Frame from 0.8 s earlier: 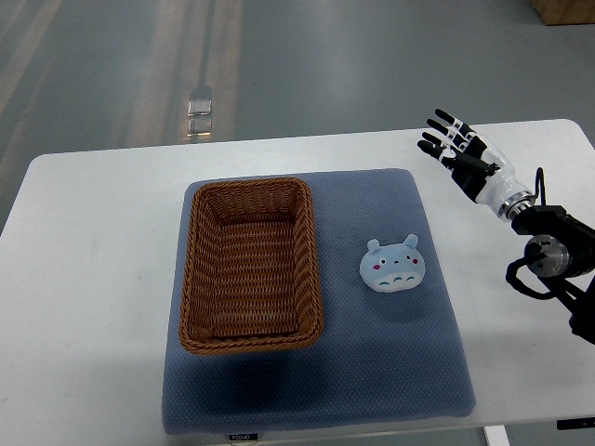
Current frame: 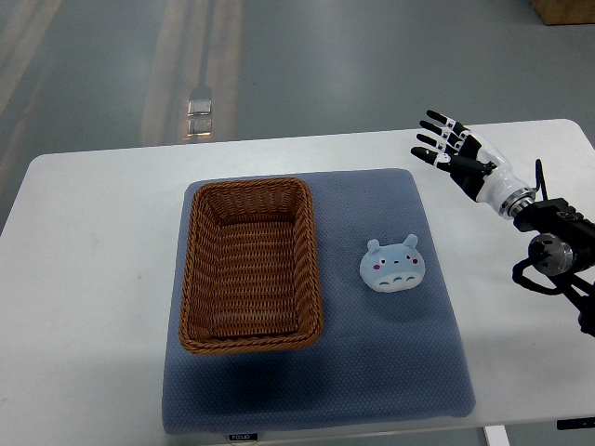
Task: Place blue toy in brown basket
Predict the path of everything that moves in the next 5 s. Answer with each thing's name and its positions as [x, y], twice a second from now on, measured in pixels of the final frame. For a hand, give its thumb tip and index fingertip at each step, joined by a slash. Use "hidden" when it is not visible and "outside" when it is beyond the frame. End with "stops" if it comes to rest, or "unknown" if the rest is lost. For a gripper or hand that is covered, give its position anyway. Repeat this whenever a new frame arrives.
blue plush toy: [392, 266] [392, 266] [392, 266] [392, 266] [392, 266] [385, 248] [372, 218] [359, 188] [303, 193] [254, 214] [248, 219]
black and white robot hand: [413, 151]/[418, 137] [407, 155]/[411, 130] [406, 203]/[382, 163] [405, 247]/[358, 196] [404, 275]/[351, 229] [395, 268]/[346, 225] [380, 238]/[342, 197] [365, 208]/[337, 169] [313, 215]/[277, 179] [273, 222]/[228, 181] [319, 177]/[302, 138]

